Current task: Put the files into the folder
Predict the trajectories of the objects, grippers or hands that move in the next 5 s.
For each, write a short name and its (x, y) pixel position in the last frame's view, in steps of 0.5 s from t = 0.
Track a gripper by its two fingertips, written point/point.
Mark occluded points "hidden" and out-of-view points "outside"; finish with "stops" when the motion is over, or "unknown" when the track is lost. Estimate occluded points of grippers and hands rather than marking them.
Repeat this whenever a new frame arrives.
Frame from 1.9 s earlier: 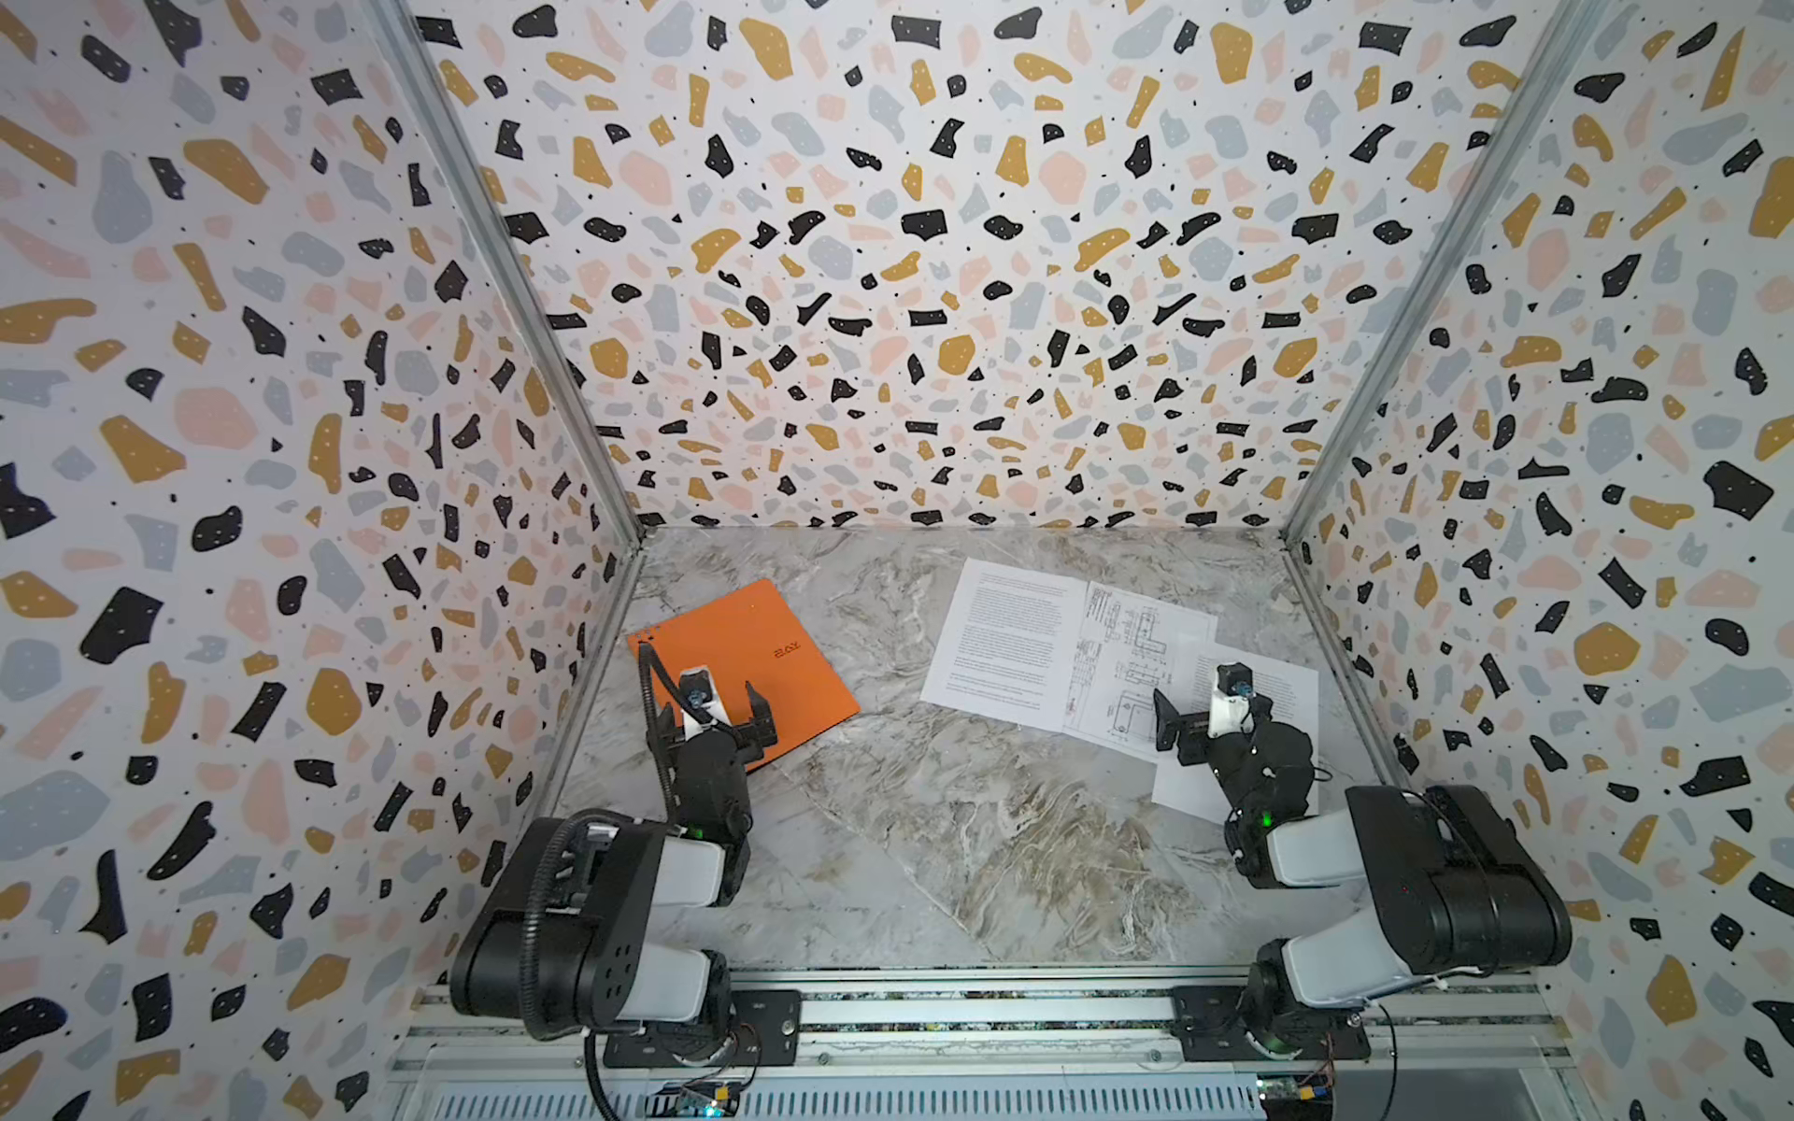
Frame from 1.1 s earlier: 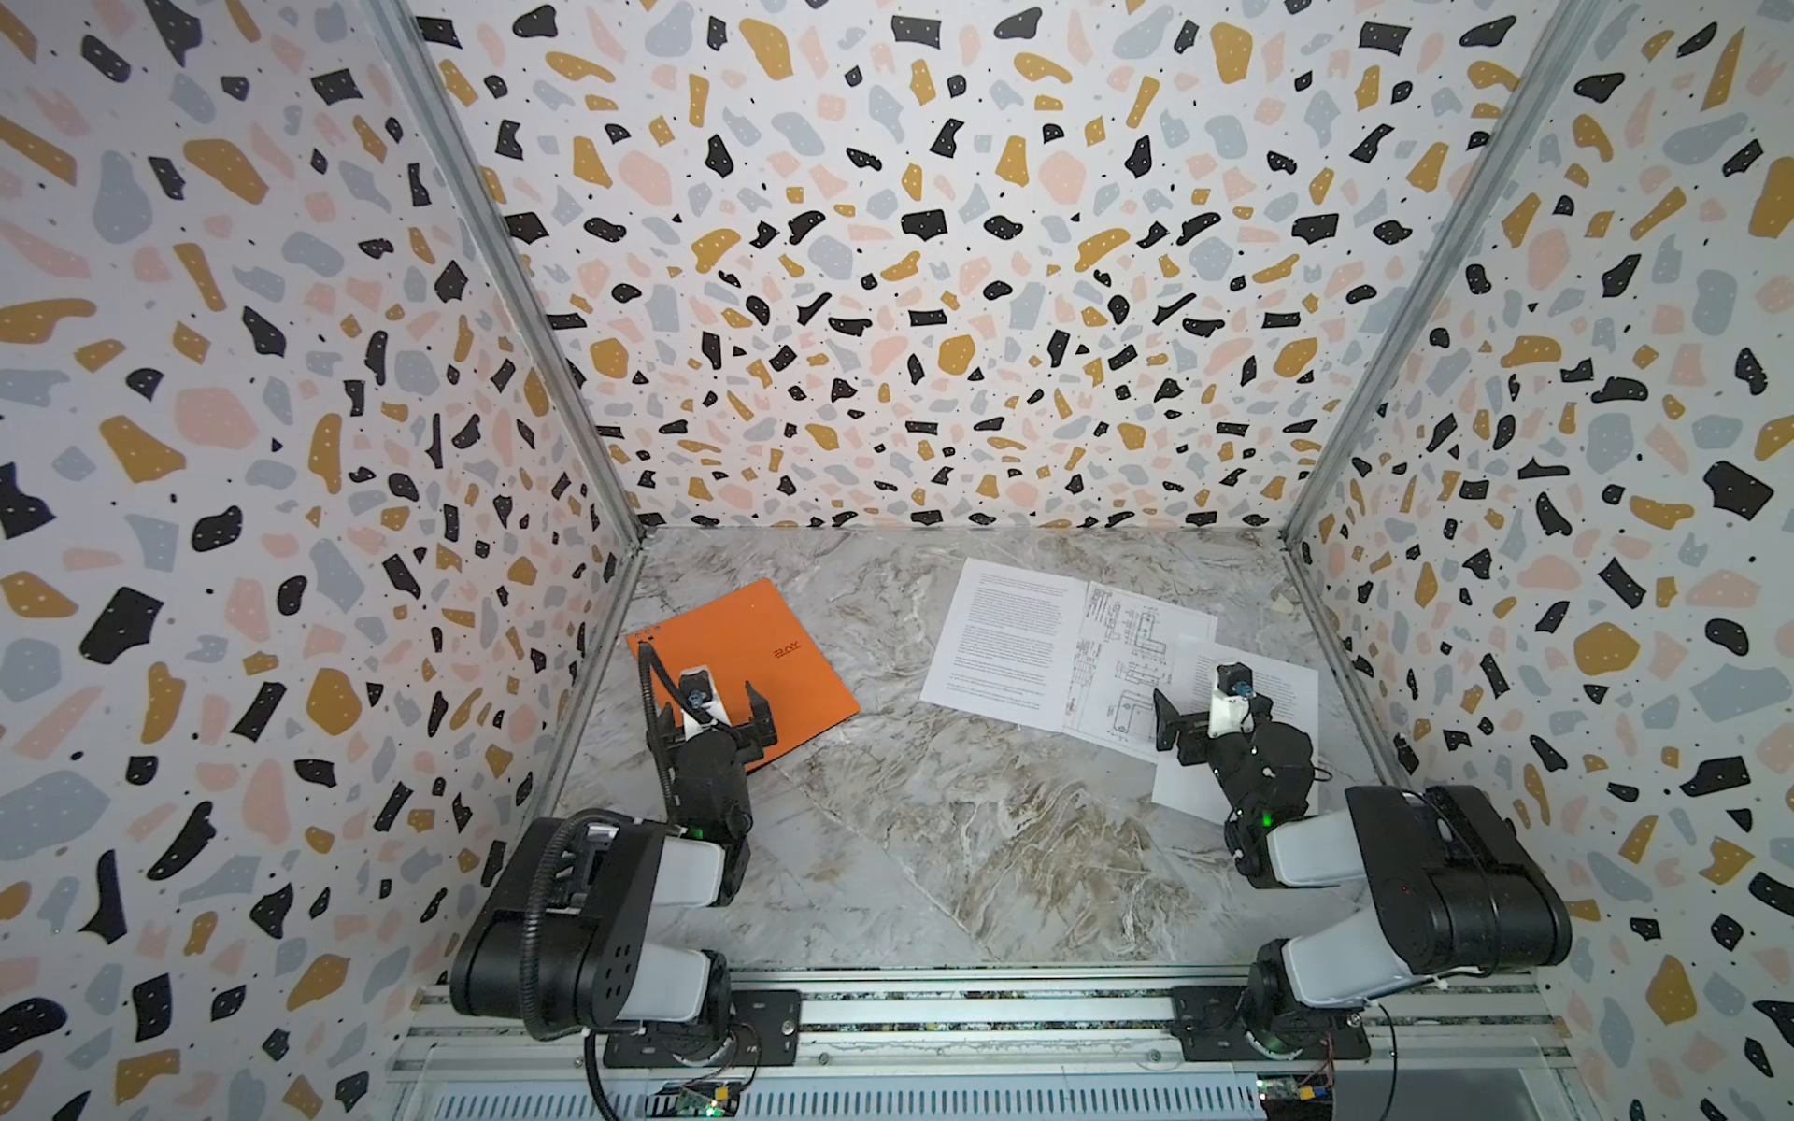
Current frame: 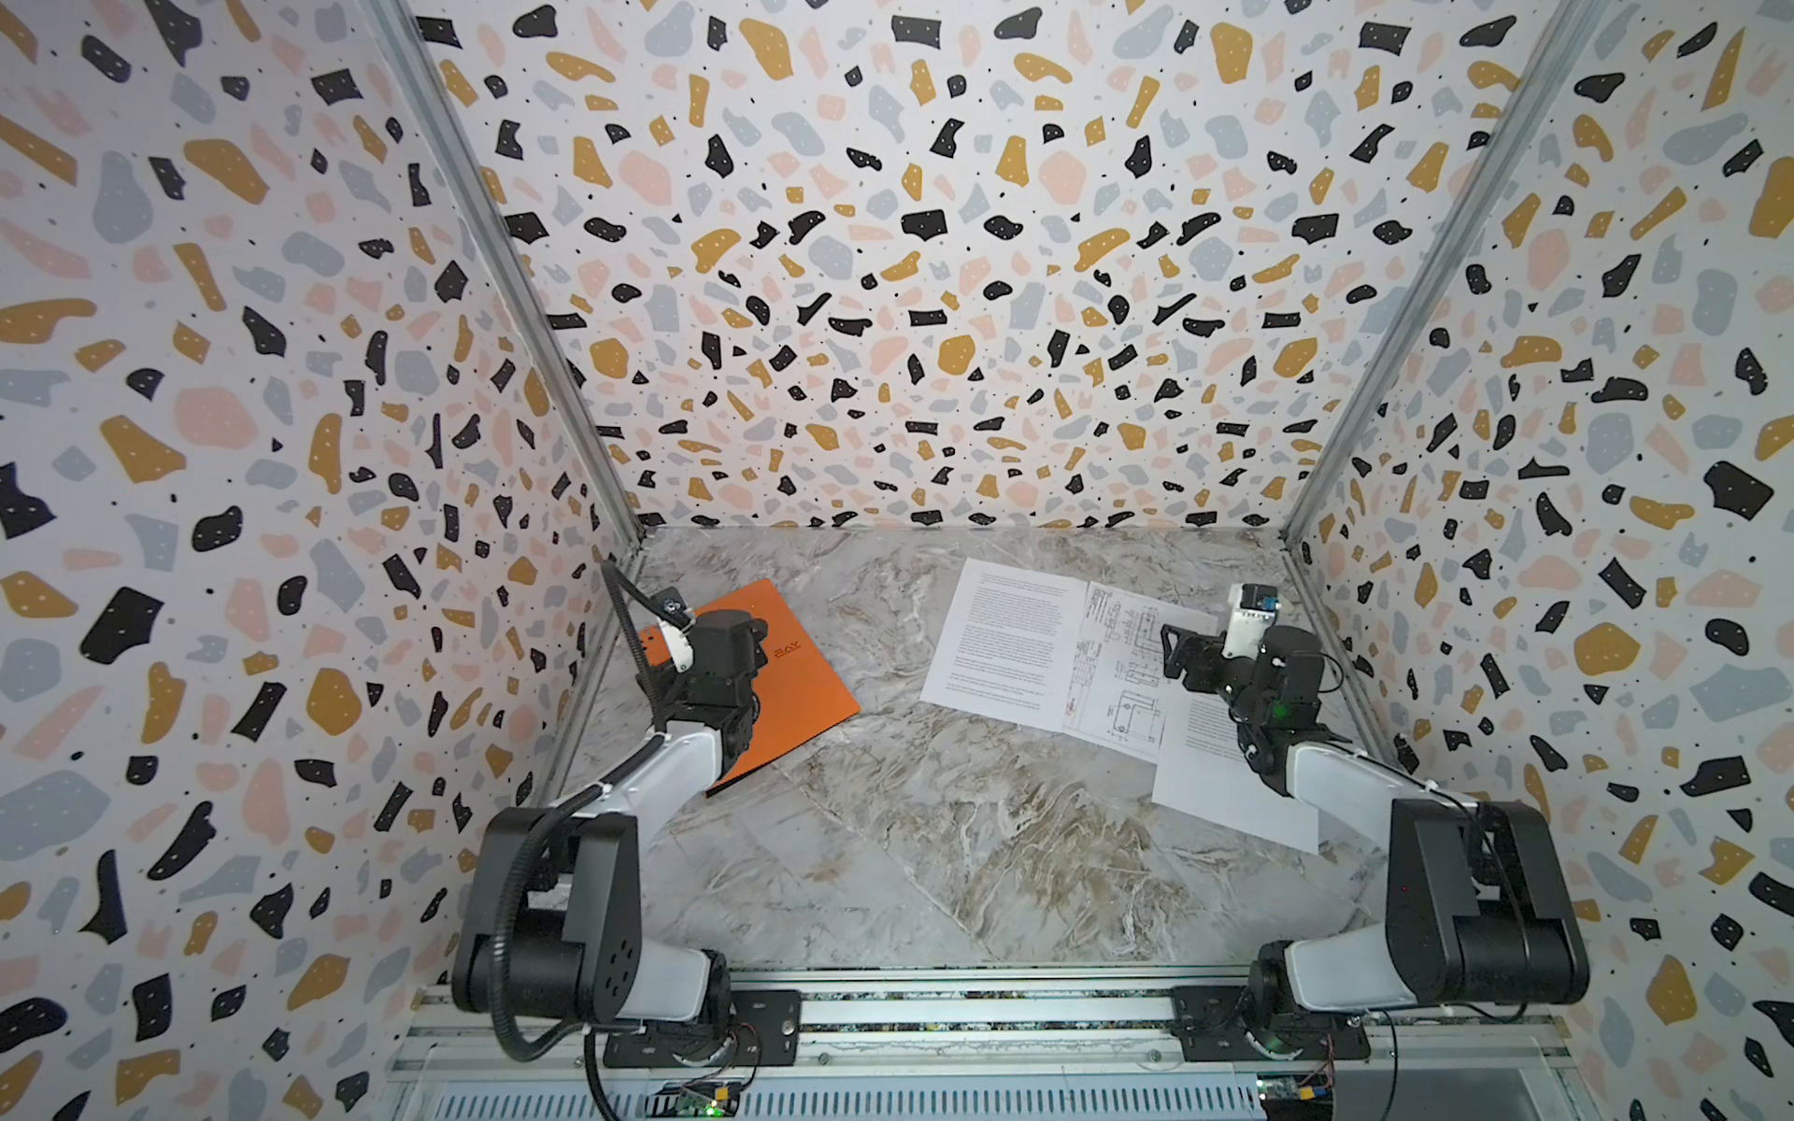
orange folder with black interior: (740, 678) (740, 678) (740, 678) (740, 678) (743, 677) (754, 672) (779, 676) (814, 698) (828, 719) (843, 717) (849, 712)
left gripper: (718, 625)/(765, 622) (692, 667)/(712, 689) (710, 669)/(730, 693) (724, 671)/(744, 698) (730, 671)/(750, 701) (733, 666)/(753, 699) (741, 662)/(760, 696) (761, 684)/(783, 720) (772, 707)/(794, 744) (787, 708)/(807, 743) (793, 706)/(813, 740)
right gripper: (1163, 628)/(1169, 670) (1104, 631)/(1118, 667) (992, 619)/(1014, 647) (900, 631)/(926, 651) (854, 654)/(879, 667) (845, 665)/(864, 674) (859, 690)/(873, 699) (886, 725)/(900, 733) (905, 747)/(917, 756) (914, 751)/(923, 759) (919, 751)/(928, 759)

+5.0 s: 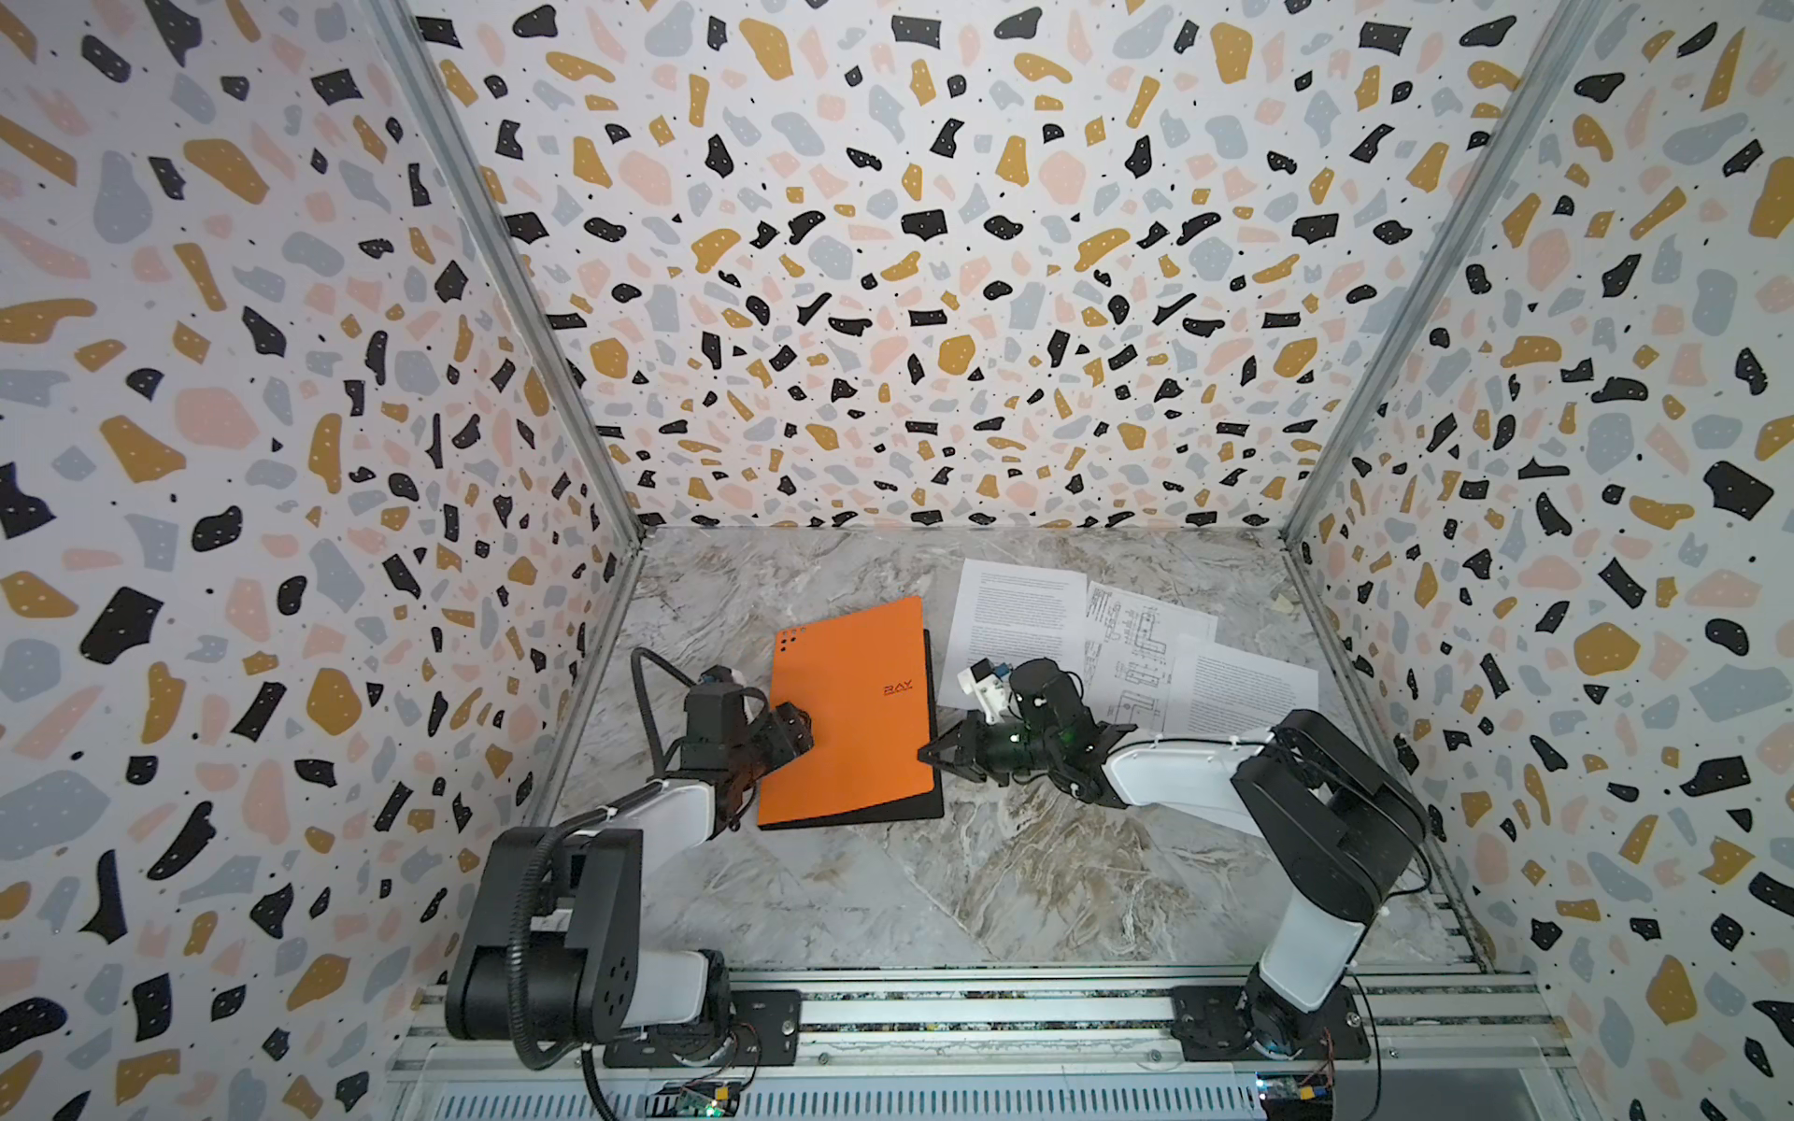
left gripper: (793, 706)/(813, 740) (776, 731)/(823, 740) (774, 762)/(859, 763) (810, 797)/(903, 807) (828, 802)/(920, 818) (839, 791)/(933, 813) (845, 768)/(925, 781) (859, 763)/(923, 769) (863, 760)/(922, 763) (851, 750)/(908, 745) (819, 751)/(874, 749)
right gripper: (919, 751)/(928, 759) (919, 744)/(928, 752) (924, 736)/(932, 744) (923, 725)/(931, 733) (922, 721)/(931, 729) (922, 717)/(931, 726) (925, 717)/(933, 726) (925, 715)/(933, 726) (927, 705)/(936, 726) (940, 689)/(946, 723) (932, 710)/(939, 735)

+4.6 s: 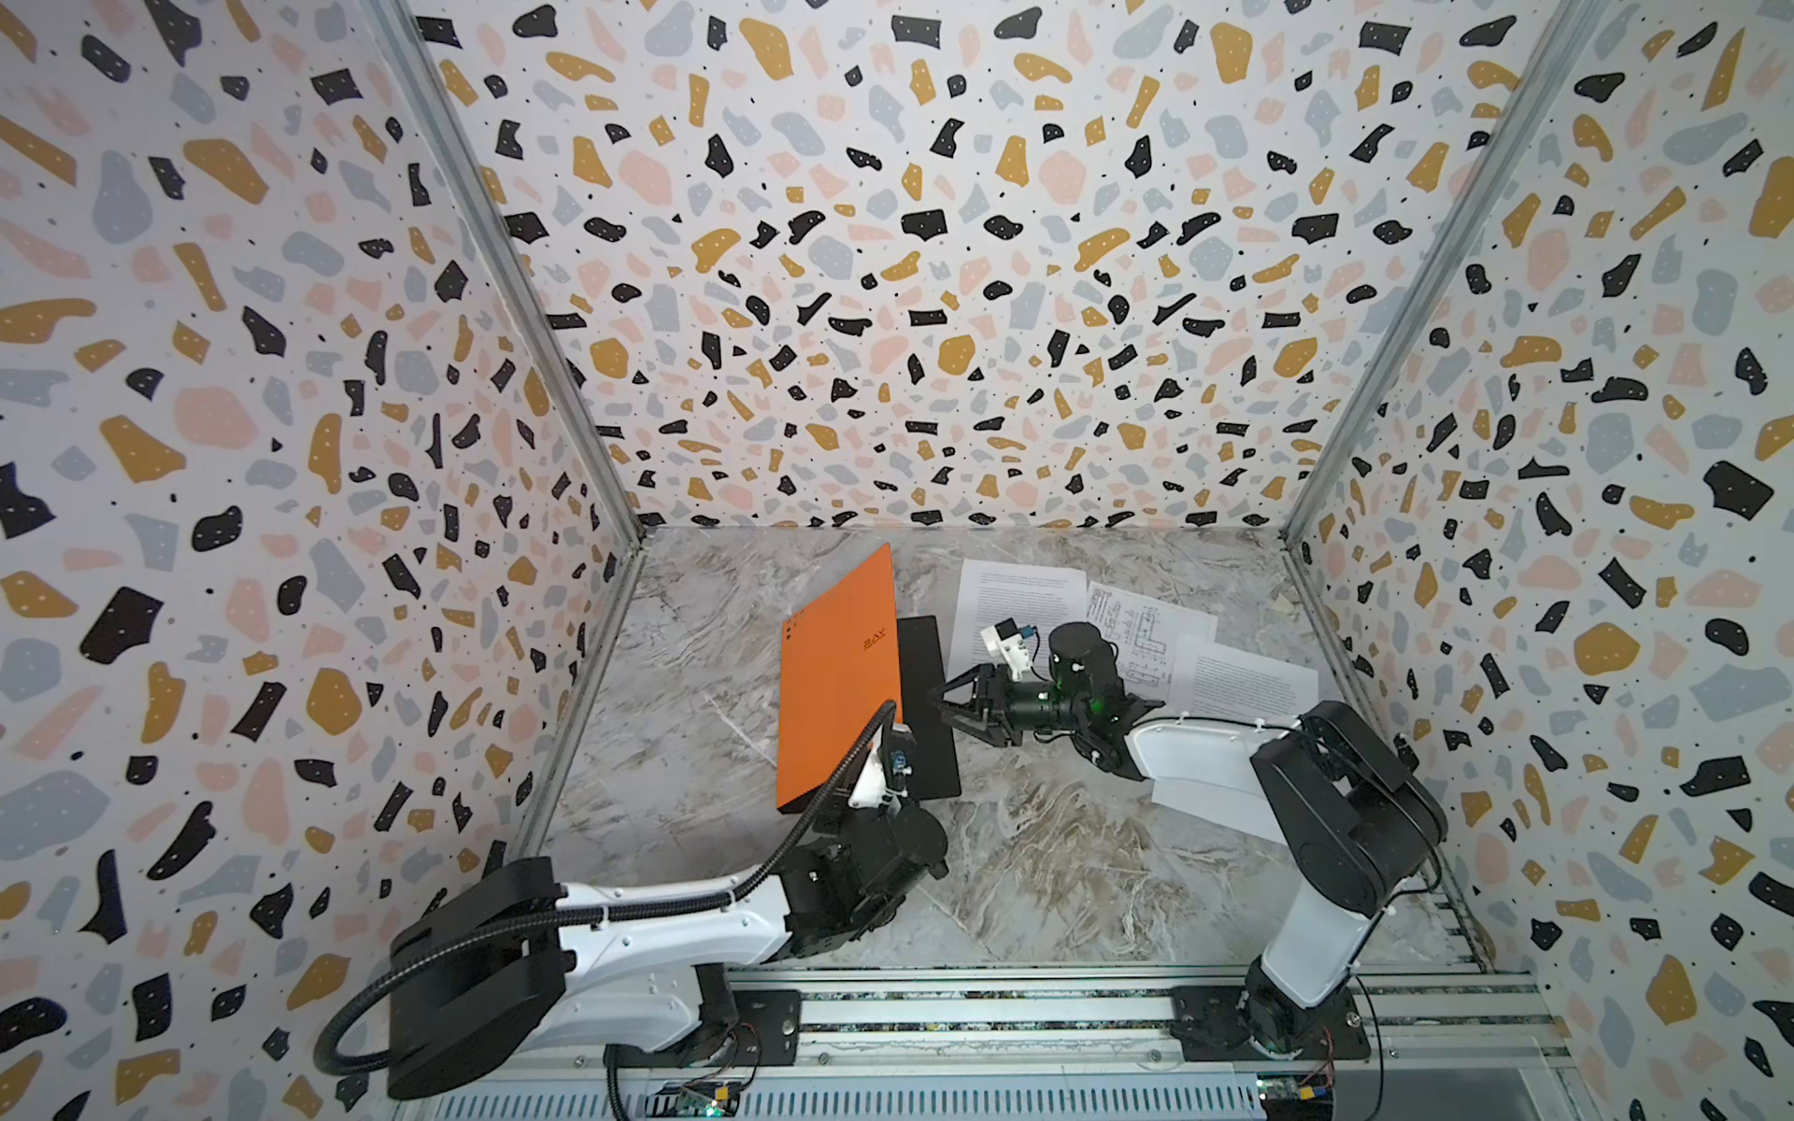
orange folder with black interior: (852, 692) (844, 689) (835, 687) (796, 687) (765, 715) (765, 715) (765, 715) (765, 715) (765, 715) (772, 715) (789, 721)
left gripper: (849, 748)/(905, 743) (814, 751)/(869, 750) (779, 754)/(833, 757) (715, 745)/(762, 734) (729, 726)/(790, 734) (771, 695)/(816, 703) (788, 678)/(807, 693) (797, 691)/(808, 714) (801, 694)/(810, 719) (806, 697)/(815, 722) (816, 705)/(822, 730)
right gripper: (942, 687)/(947, 723) (931, 713)/(938, 737) (919, 740)/(928, 751) (919, 740)/(928, 751) (919, 740)/(928, 751) (919, 740)/(928, 751) (949, 721)/(963, 735) (978, 717)/(995, 731) (992, 715)/(1009, 729) (997, 717)/(1014, 731) (1016, 711)/(1033, 725)

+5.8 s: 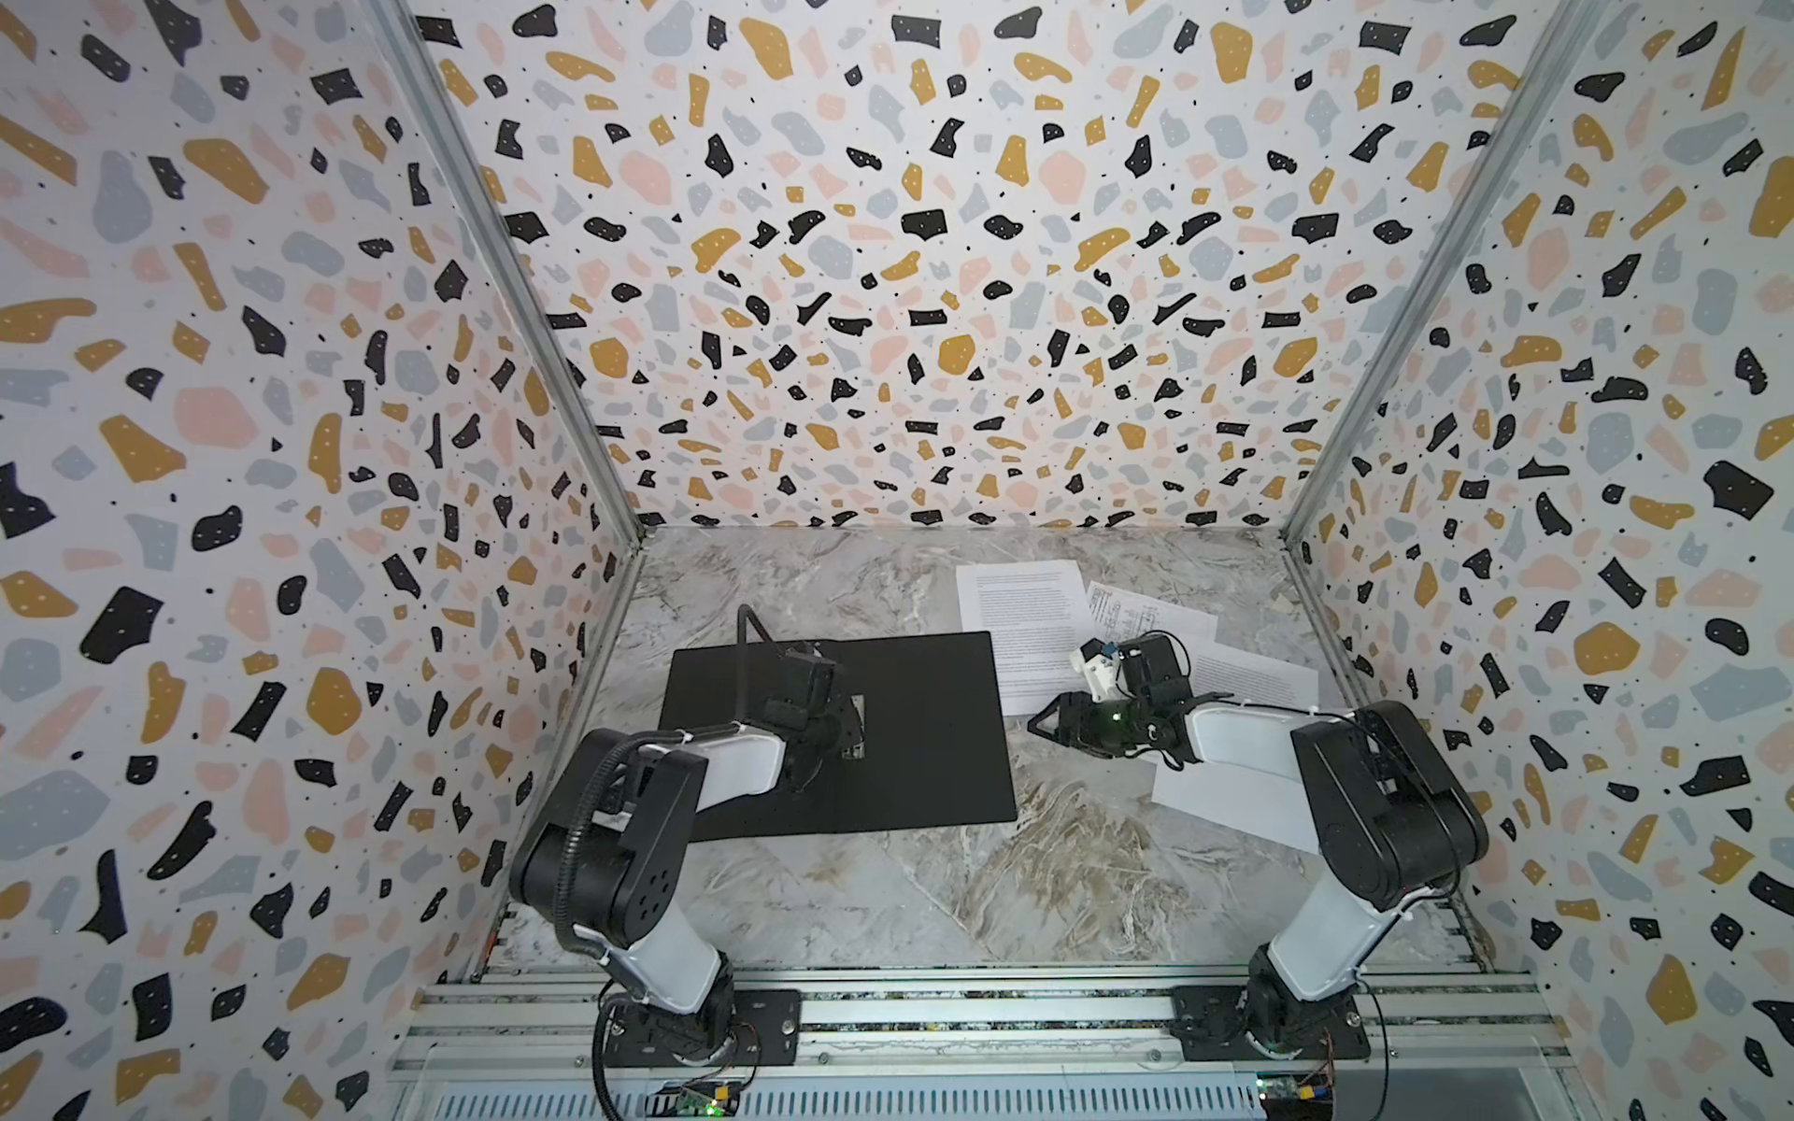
orange folder with black interior: (827, 734) (865, 745) (891, 751) stops
left gripper: (844, 717)/(849, 743) (884, 723)/(888, 750) (905, 722)/(909, 750) (891, 707)/(890, 737) (886, 701)/(883, 731) stops
right gripper: (1029, 723)/(1046, 734) (1048, 709)/(1060, 729) (1048, 705)/(1058, 729) (1004, 722)/(1019, 741) (966, 735)/(983, 751) (945, 745)/(961, 757) (930, 751)/(946, 762) (914, 756)/(928, 767) stops

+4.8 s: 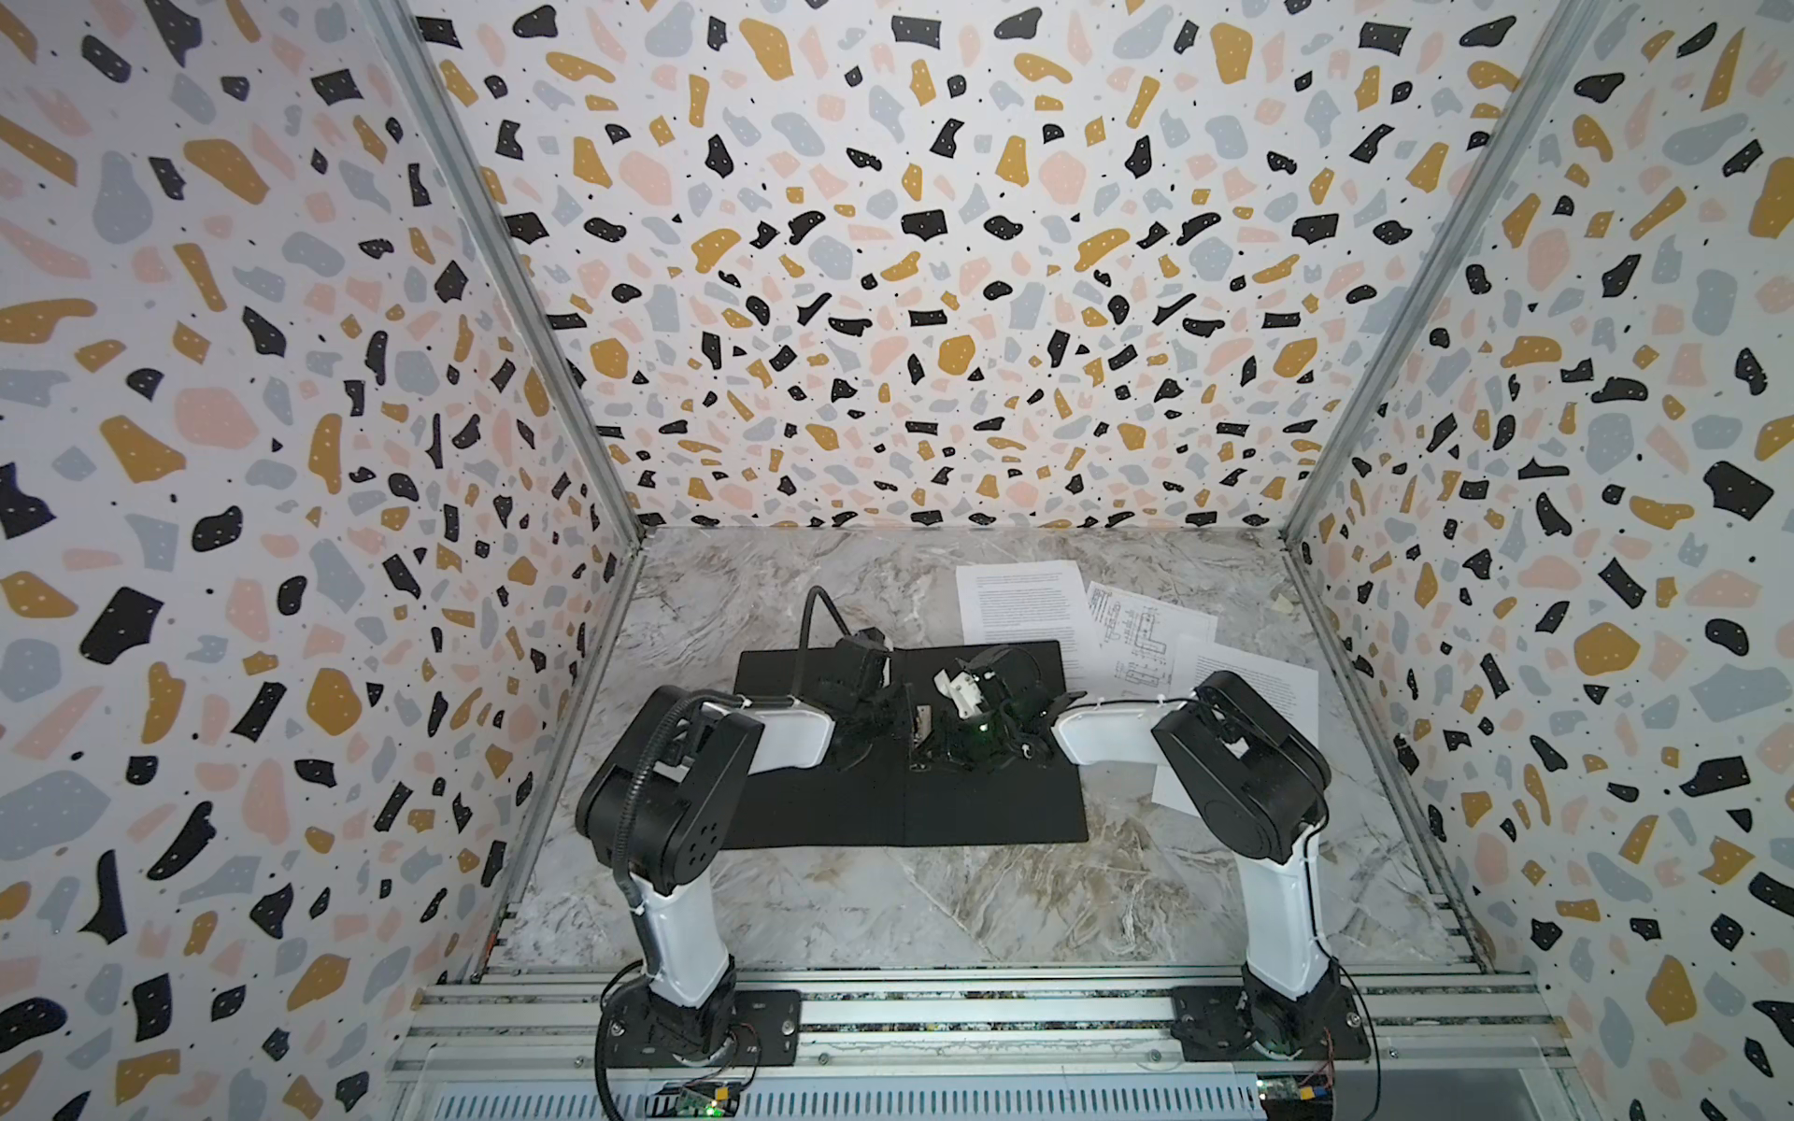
left gripper: (894, 695)/(891, 723) (898, 692)/(895, 720) (903, 692)/(900, 720) (903, 692)/(901, 720) (907, 692)/(904, 720) (908, 691)/(904, 720) (909, 689)/(904, 720) (915, 693)/(909, 721) (922, 708)/(914, 736) (937, 697)/(929, 725) (947, 671)/(937, 698)
right gripper: (914, 748)/(925, 759) (919, 745)/(930, 759) (928, 743)/(940, 757) (928, 736)/(941, 752) (939, 732)/(952, 749) (973, 750)/(989, 764) (984, 743)/(1001, 757) stops

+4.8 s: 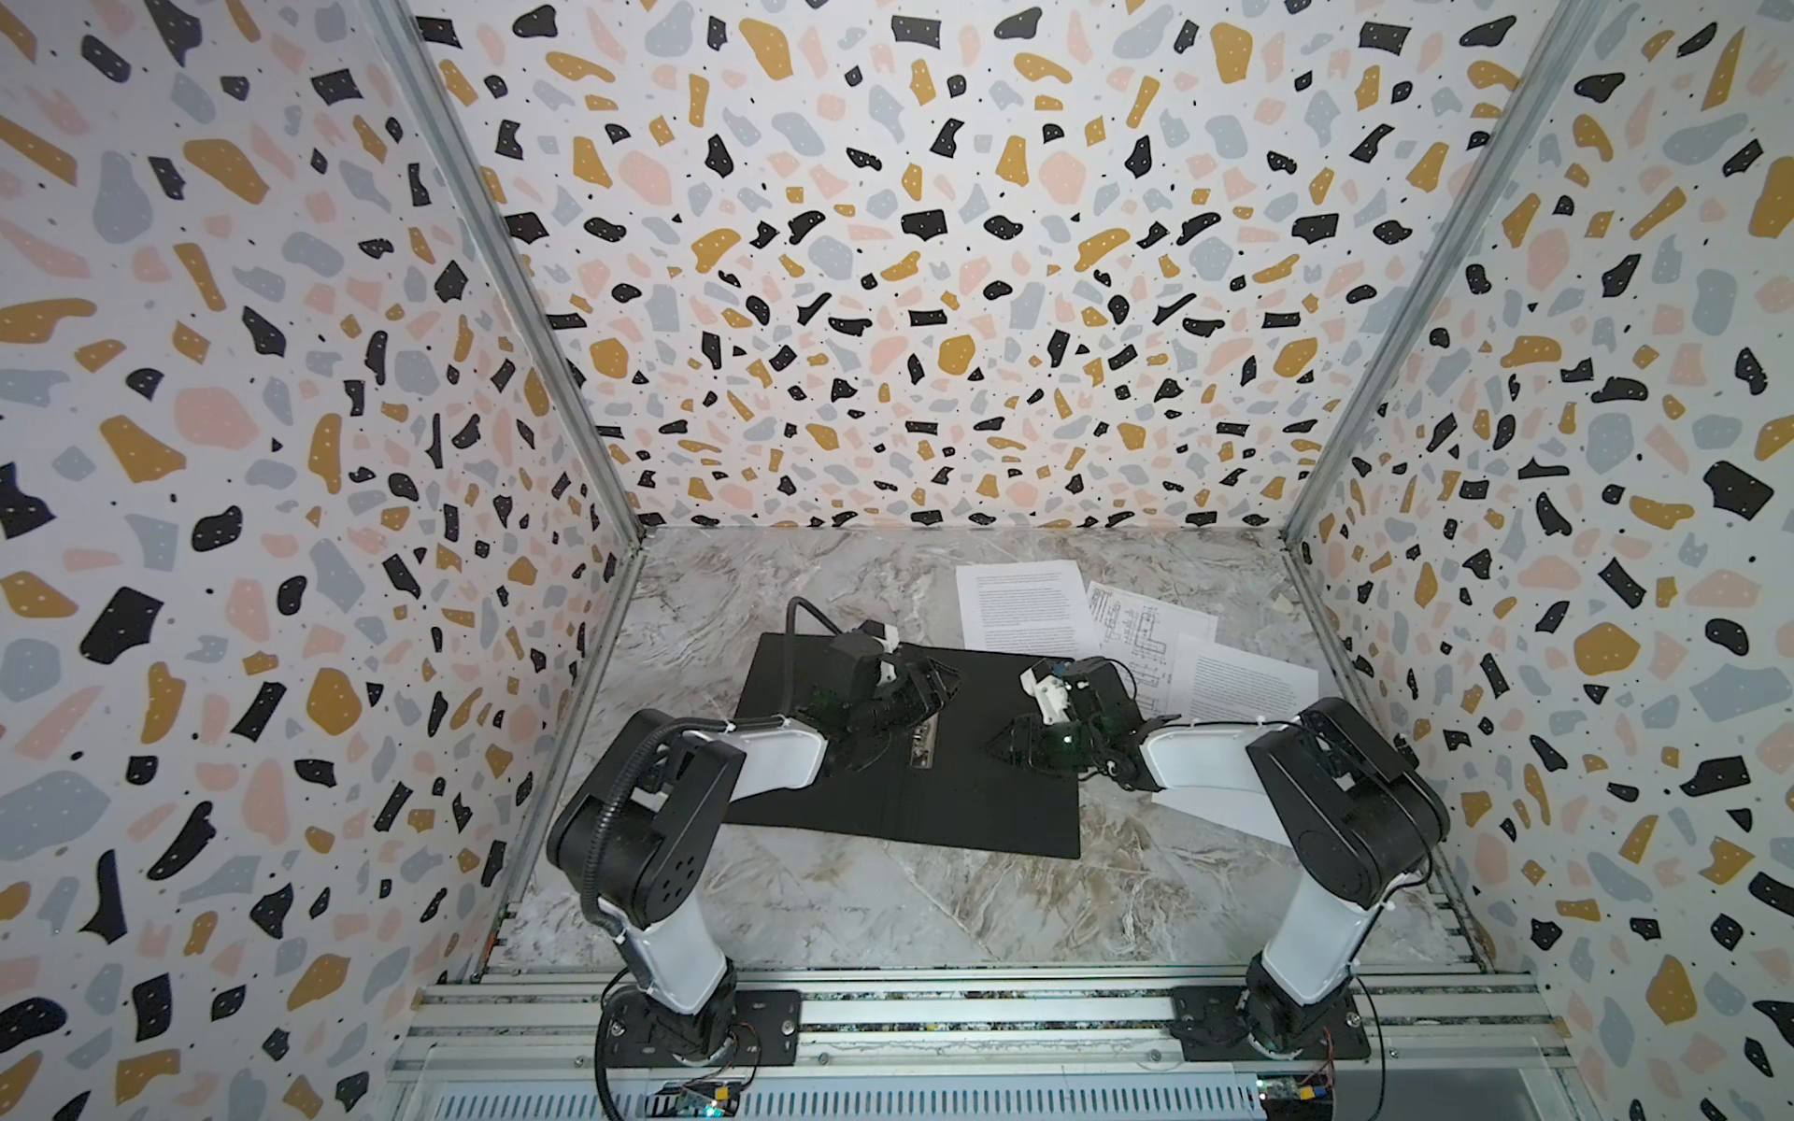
left gripper: (950, 675)/(939, 703) (942, 664)/(933, 689) (933, 669)/(927, 697) (915, 693)/(911, 719) (902, 714)/(899, 739) (895, 706)/(893, 736) (919, 706)/(914, 736) (945, 709)/(937, 737) (951, 708)/(942, 736) (969, 701)/(958, 732) (1052, 704)/(1041, 738)
right gripper: (987, 745)/(1004, 759) (1012, 748)/(1029, 762) (1058, 735)/(1071, 758) (1064, 725)/(1073, 752) (1054, 703)/(1058, 733) (1045, 689)/(1050, 722) (1103, 716)/(1110, 747) (1160, 747)/(1169, 775) (1143, 757)/(1155, 782) (1109, 770)/(1126, 795) (1169, 762)/(1182, 789)

